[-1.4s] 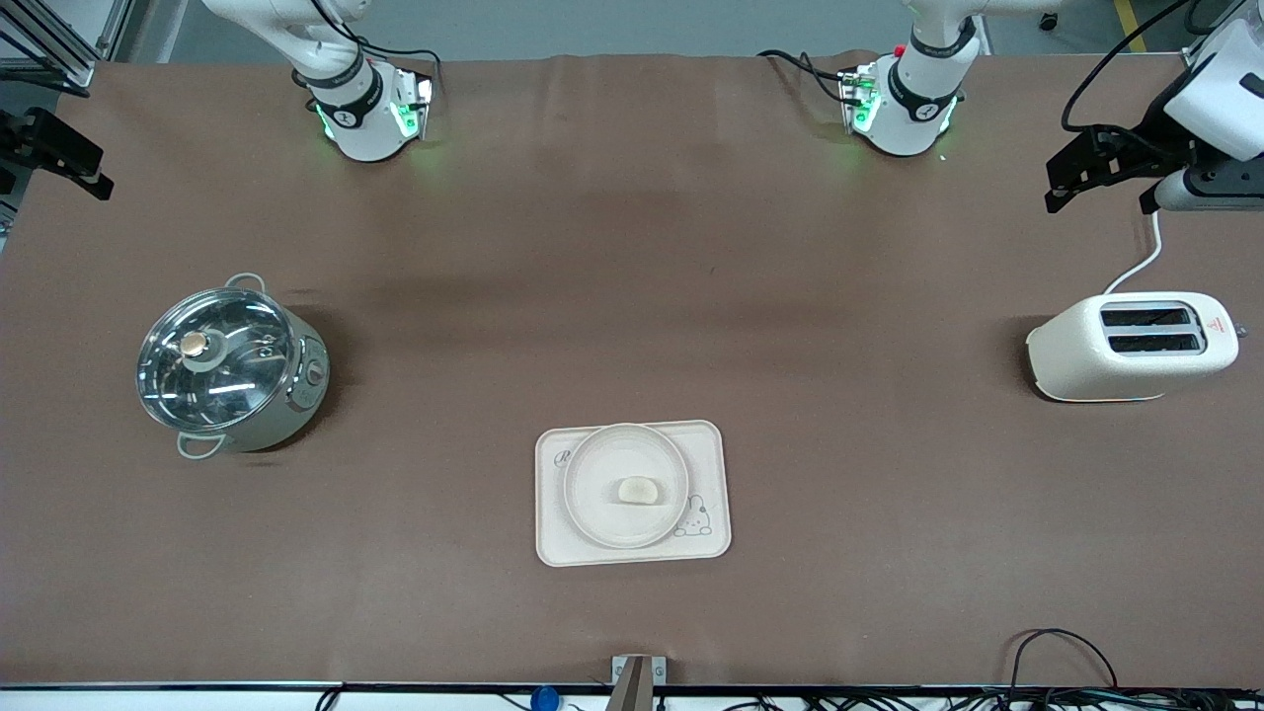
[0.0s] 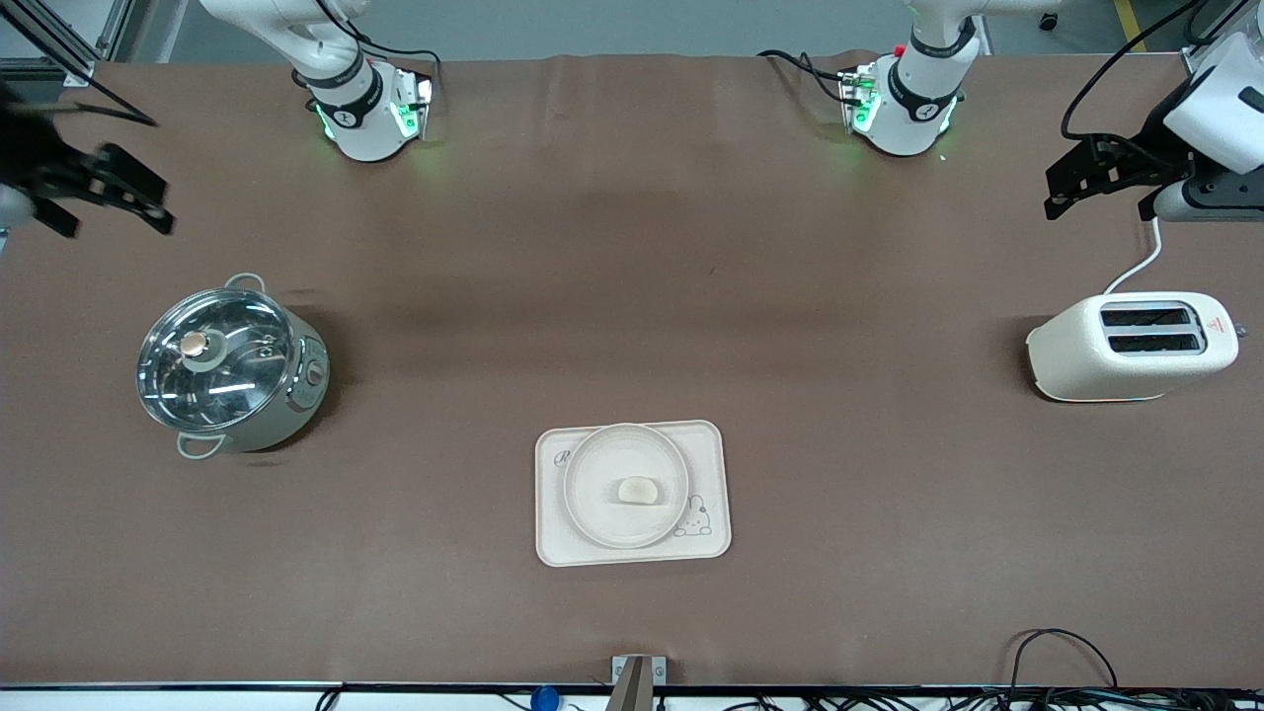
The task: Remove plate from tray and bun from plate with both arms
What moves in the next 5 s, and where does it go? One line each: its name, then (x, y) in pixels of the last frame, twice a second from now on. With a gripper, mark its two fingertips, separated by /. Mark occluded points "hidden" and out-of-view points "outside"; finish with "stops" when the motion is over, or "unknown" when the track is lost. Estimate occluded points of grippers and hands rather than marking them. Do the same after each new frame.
round cream plate: (626, 486) (626, 486) (626, 486) (626, 486) (626, 486) (636, 481) (639, 451) (620, 357) stops
small pale bun: (638, 490) (638, 490) (638, 490) (638, 490) (638, 490) (646, 487) (655, 459) (634, 363) (634, 352) stops
robot's left gripper: (1052, 213)/(1139, 213) (1051, 214)/(1138, 214) (1047, 214)/(1134, 215) (1045, 213)/(1132, 214) (1044, 213)/(1132, 214) (1050, 214)/(1137, 214) (1051, 215)/(1138, 215) (988, 243)/(1070, 241) (876, 312)/(947, 297) (765, 350)/(819, 318) (667, 351)/(710, 314)
robot's right gripper: (80, 231)/(168, 228) (307, 360)/(370, 364) (456, 442)/(510, 451) (529, 471)/(580, 476) (548, 475)/(584, 476) (577, 481)/(582, 481) (576, 453)/(579, 453) (561, 362)/(563, 361) (550, 355)/(567, 352) (475, 355)/(528, 349) (296, 365)/(357, 362)

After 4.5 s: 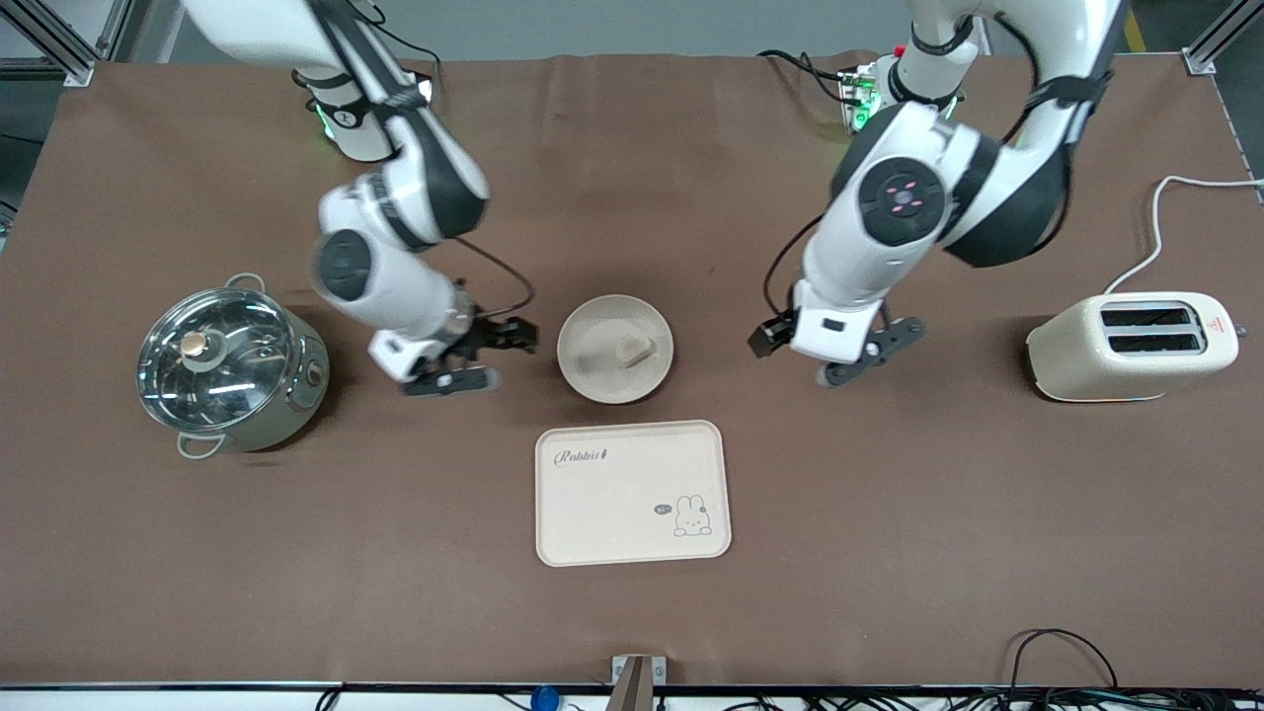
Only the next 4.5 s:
small pale bun: (634, 352) (634, 352) (634, 352) hidden hidden hidden hidden hidden hidden (879, 423)
robot's left gripper: (765, 350)/(820, 318) (668, 351)/(710, 314) (619, 353)/(652, 313) (612, 364)/(640, 325) (622, 370)/(643, 339) (626, 361)/(637, 345) (737, 373)/(748, 354) (861, 416)/(872, 397) (873, 445)/(893, 408) (869, 457)/(902, 412)
robot's right gripper: (476, 355)/(528, 349) (296, 365)/(357, 363) (91, 272)/(164, 268) (32, 207)/(111, 206) (43, 215)/(124, 213) (65, 212)/(147, 207) (66, 206)/(148, 201) (57, 206)/(144, 204) (58, 215)/(143, 215) (44, 213)/(129, 214)

